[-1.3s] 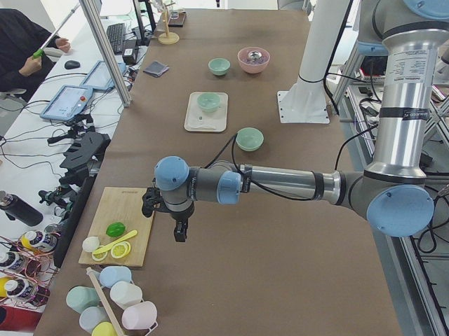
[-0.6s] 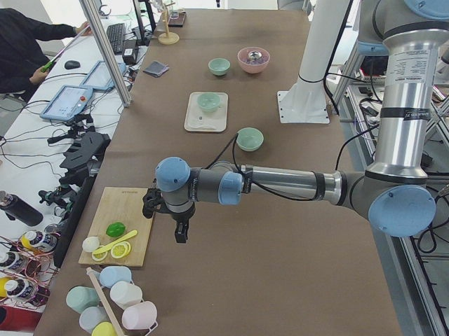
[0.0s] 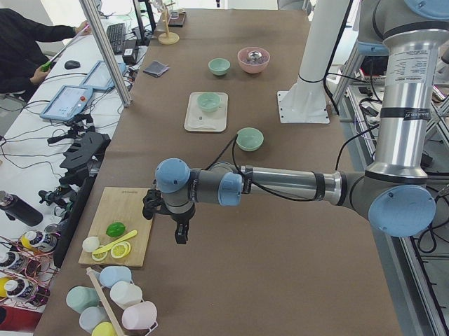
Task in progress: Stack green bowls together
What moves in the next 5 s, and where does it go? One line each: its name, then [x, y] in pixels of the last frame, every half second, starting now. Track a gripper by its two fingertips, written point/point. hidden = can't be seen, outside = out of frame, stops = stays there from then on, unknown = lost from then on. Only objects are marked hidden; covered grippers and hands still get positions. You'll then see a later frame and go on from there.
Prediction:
robot's left gripper: [185, 238]/[189, 213] [187, 238]/[192, 213] [182, 226]/[189, 203] [185, 180]/[185, 161] [190, 148]/[192, 130] [200, 143]/[205, 127] [213, 152]/[216, 136] [232, 149]/[232, 133] [240, 151]/[241, 136] [244, 151]/[245, 144] [245, 149]/[245, 148]
robot's right gripper: [219, 7]/[219, 2] [219, 7]/[219, 2] [218, 8]/[219, 2] [218, 9]/[218, 3] [218, 10]/[218, 5] [218, 10]/[218, 5] [218, 12]/[217, 7] [217, 20]/[217, 14] [212, 31]/[212, 25] [211, 41]/[212, 34] [212, 43]/[212, 36]

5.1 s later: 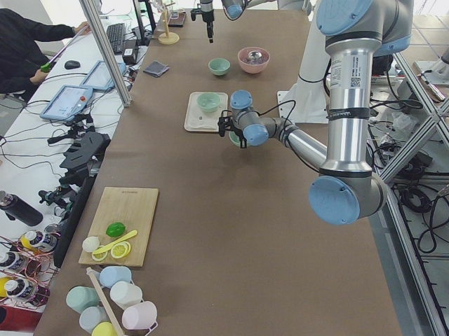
green bowl: [243, 136] [234, 122] [226, 109] [220, 100] [219, 98] [217, 97] [215, 95] [211, 94] stops
green bowl: [219, 66] hidden hidden hidden hidden [217, 65] [214, 63] [210, 59] [207, 56] stops
robot's left gripper: [243, 146]/[243, 145] [234, 132]/[233, 131] [226, 116]/[226, 115] [221, 107]/[220, 106] [219, 105]/[219, 105] [219, 105]/[219, 105] [218, 104]/[218, 104] [213, 102]/[213, 101] stops
robot's right gripper: [212, 44]/[213, 37] [212, 50]/[212, 42] [216, 59]/[214, 51] [219, 63]/[217, 56] [219, 63]/[218, 59] [219, 61]/[219, 60] [215, 55]/[215, 55] [211, 53]/[211, 52] [208, 50]/[208, 50] stops

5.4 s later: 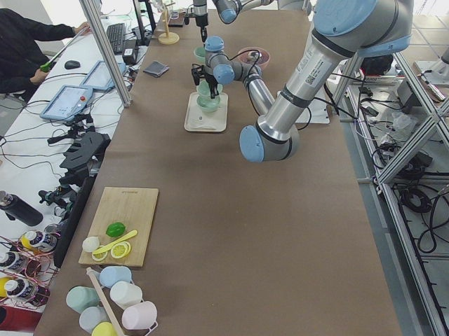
green bowl: [210, 89] [209, 92] [209, 94] [209, 96] [209, 98] stops

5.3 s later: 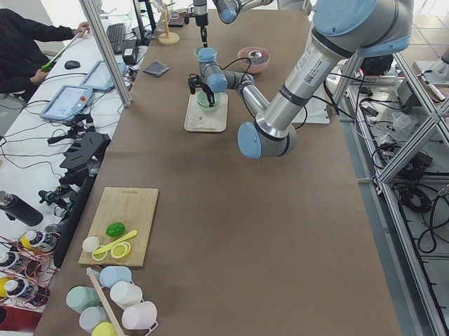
green bowl: [205, 55] [205, 55] [205, 55] [205, 55] [205, 55] [205, 54] [204, 56] [203, 61] [203, 68] [205, 80] [206, 85]
robot's left gripper: [211, 106]/[211, 106] [211, 107]/[211, 106] [211, 107]/[211, 106] [211, 107]/[211, 106] [211, 107]/[211, 106] [211, 109]/[210, 101] [211, 112]/[209, 99] [205, 127]/[205, 113] [197, 137]/[198, 122] stops
robot's right gripper: [206, 48]/[206, 48] [206, 49]/[206, 48] [206, 49]/[206, 48] [206, 48]/[206, 48] [206, 48]/[206, 48] [206, 48]/[206, 48] [205, 47]/[205, 47] [202, 48]/[202, 48] [206, 63]/[206, 63] [207, 75]/[207, 75] [208, 80]/[208, 80]

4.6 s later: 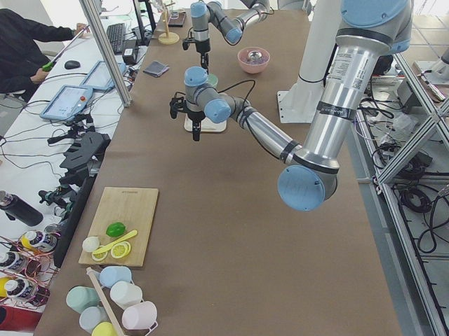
green bowl: [206, 82] [206, 86] [206, 89] [207, 91] [207, 92] [208, 94] stops
robot's right gripper: [207, 76]/[207, 76] [208, 81]/[208, 81] [208, 83]/[208, 83] [208, 85]/[208, 84] [209, 86]/[210, 86] stops

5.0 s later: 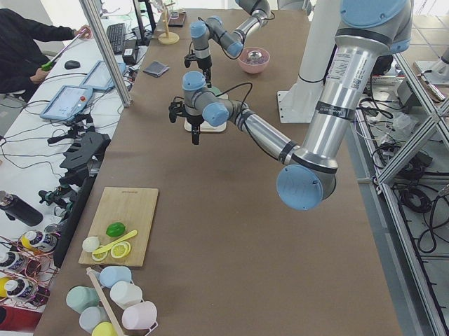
robot's left gripper: [196, 144]/[198, 128] [196, 143]/[197, 128] [196, 143]/[197, 128] [196, 144]/[197, 128] [195, 143]/[197, 127] [188, 154]/[190, 137] [171, 176]/[176, 158] [159, 208]/[168, 187] [173, 227]/[180, 204] [179, 229]/[184, 205] [179, 227]/[184, 203]
robot's right gripper: [210, 89]/[210, 88] [210, 89]/[210, 89] [210, 89]/[210, 88] [210, 90]/[210, 86] [205, 78]/[207, 71] [208, 48]/[208, 40] [204, 23]/[201, 15] [208, 12]/[205, 5] [218, 11]/[216, 5] [220, 10]/[220, 4] [220, 8]/[219, 2]

